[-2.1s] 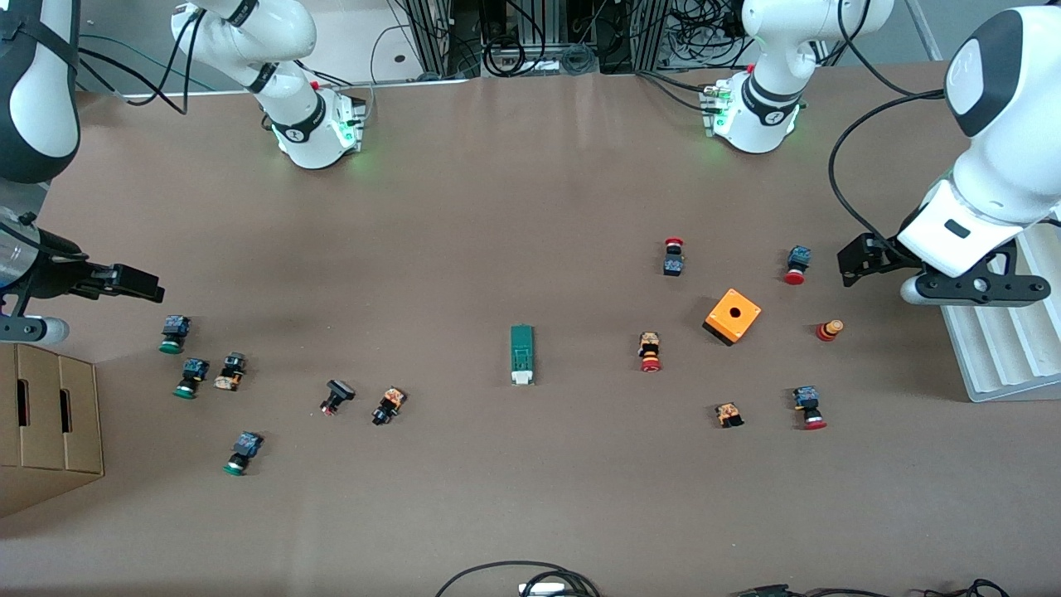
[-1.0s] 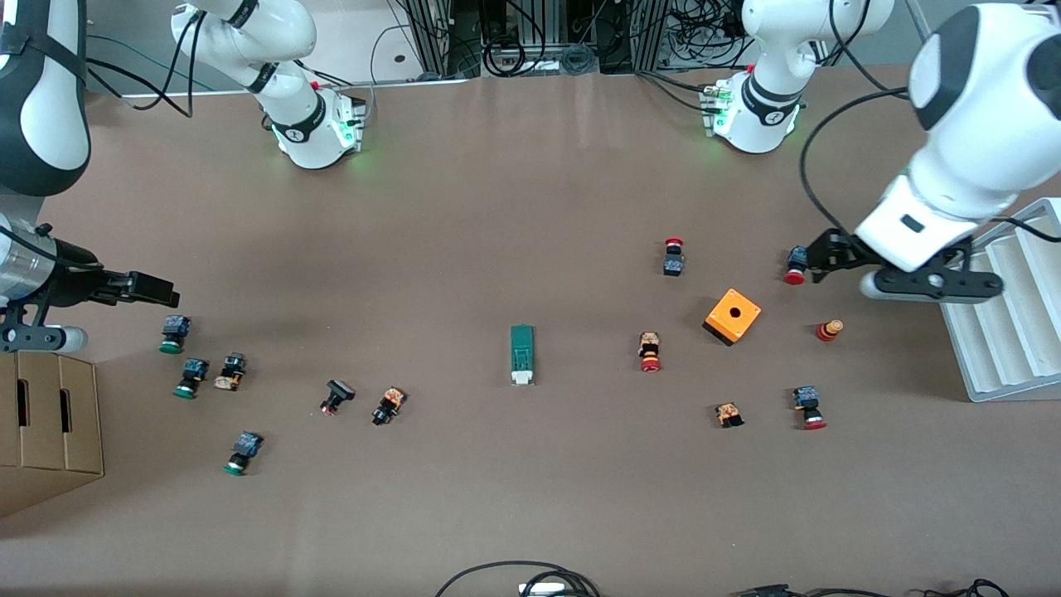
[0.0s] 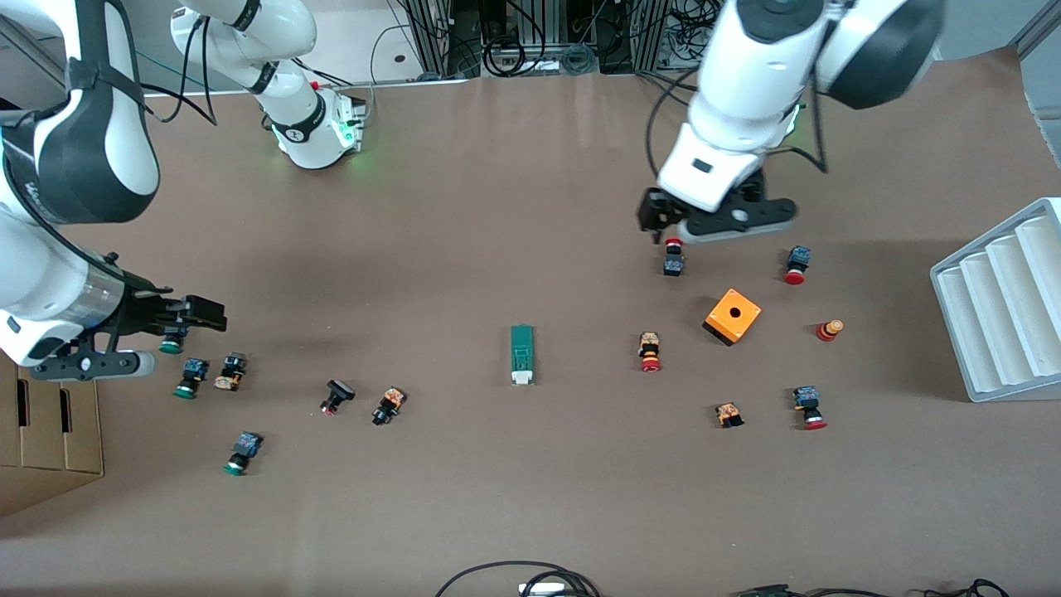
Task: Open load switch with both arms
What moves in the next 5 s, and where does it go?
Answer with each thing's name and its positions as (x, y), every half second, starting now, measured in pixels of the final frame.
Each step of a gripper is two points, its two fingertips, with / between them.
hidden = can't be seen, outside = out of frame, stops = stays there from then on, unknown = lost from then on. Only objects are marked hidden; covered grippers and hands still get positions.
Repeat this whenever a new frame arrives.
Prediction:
robot's left gripper: (658, 241)/(719, 230) (590, 238)/(647, 228) (536, 234)/(590, 221) (506, 262)/(556, 249) (496, 294)/(543, 285) (500, 319)/(545, 312) (507, 333)/(549, 327) (503, 342)/(545, 336) (508, 355)/(550, 350) (505, 354)/(546, 348) (509, 355)/(538, 351)
robot's right gripper: (165, 330)/(222, 326) (195, 348)/(252, 340) (233, 384)/(287, 376) (241, 391)/(293, 383) (253, 399)/(306, 386) (292, 402)/(343, 385) (316, 422)/(363, 396) (366, 429)/(411, 397) (391, 436)/(431, 400) (420, 434)/(451, 393) (440, 434)/(463, 393)

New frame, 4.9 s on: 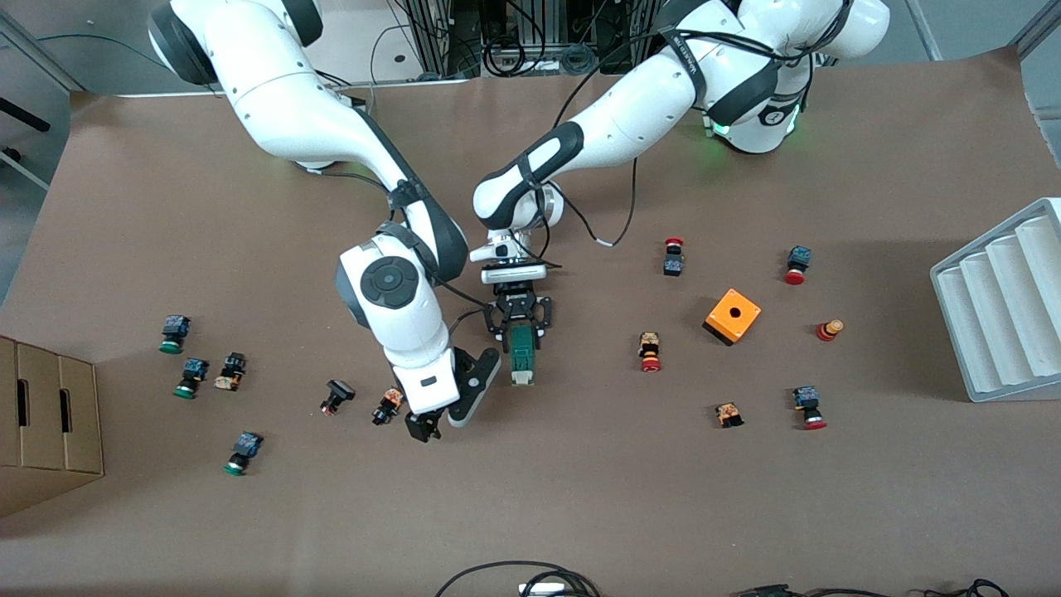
robot's right gripper: (438, 435)/(462, 393) (450, 431)/(469, 390) (473, 420)/(491, 380) (483, 414)/(499, 375) (493, 408)/(506, 368) (508, 396)/(518, 356) (515, 396)/(524, 357) stops

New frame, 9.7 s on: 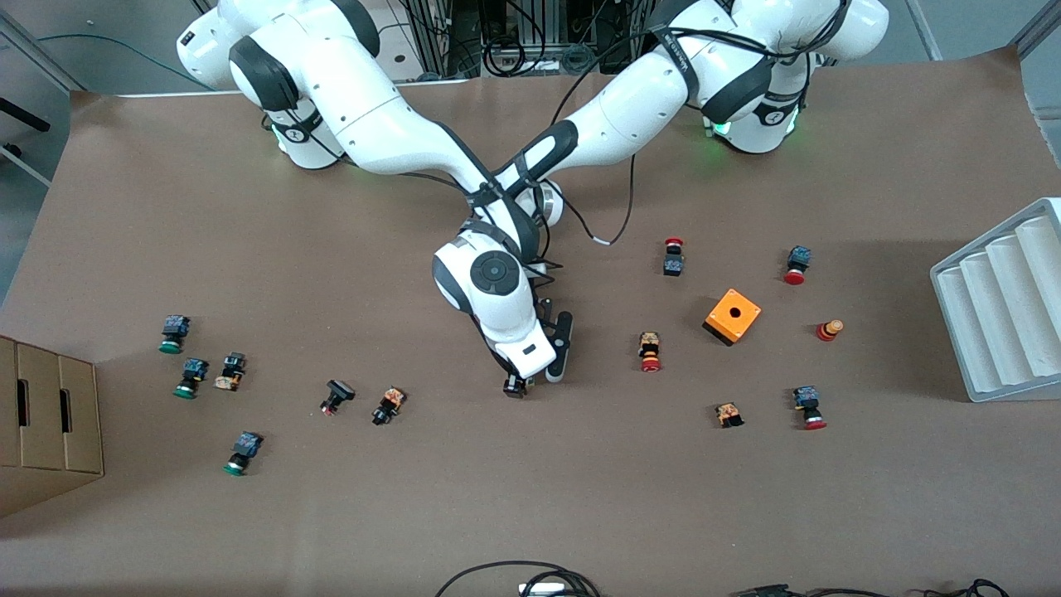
robot's right gripper: (523, 392)/(529, 366) (523, 392)/(529, 365) (521, 389)/(527, 362) (521, 387)/(527, 361) (521, 386)/(527, 363) (521, 386)/(526, 363) (521, 385)/(526, 362) (519, 383)/(524, 361) (519, 380)/(524, 357) (519, 370)/(523, 348) (519, 368)/(523, 347)

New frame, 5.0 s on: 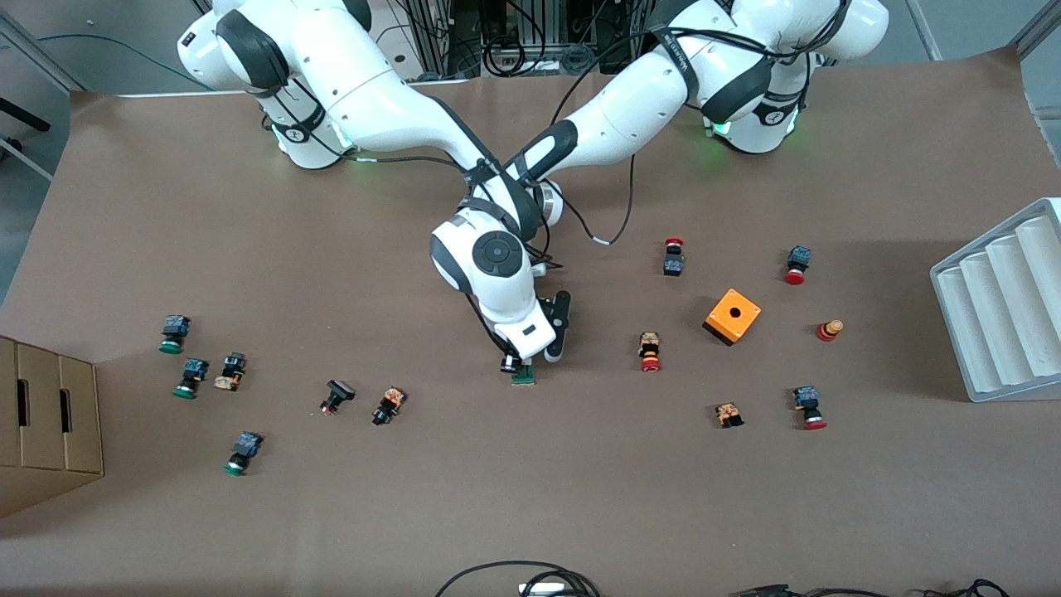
robot's right gripper: (519, 368)/(523, 346) (518, 366)/(523, 345) (520, 361)/(525, 340) (519, 359)/(523, 338) (518, 355)/(522, 334) (518, 354)/(522, 333) (518, 350)/(522, 330) stops

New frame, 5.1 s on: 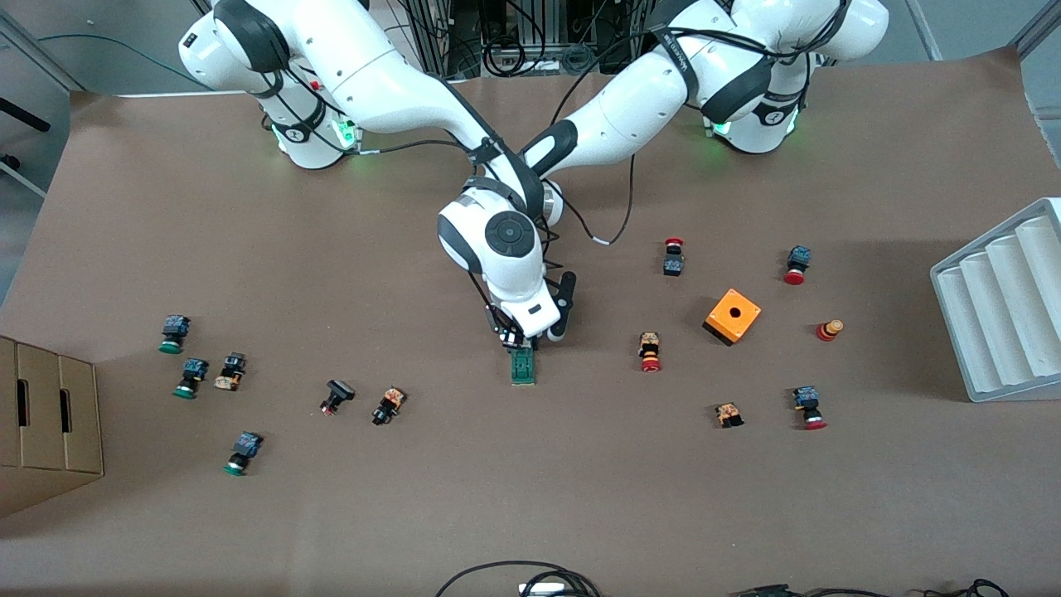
robot's right gripper: (520, 342)/(524, 324) (520, 342)/(524, 324) (520, 343)/(525, 324) (520, 343)/(525, 324) (518, 350)/(528, 321) (501, 366)/(522, 326) (473, 383)/(507, 345) (404, 387)/(452, 356) (296, 393)/(351, 371) (225, 373)/(280, 359) (150, 349)/(207, 342)

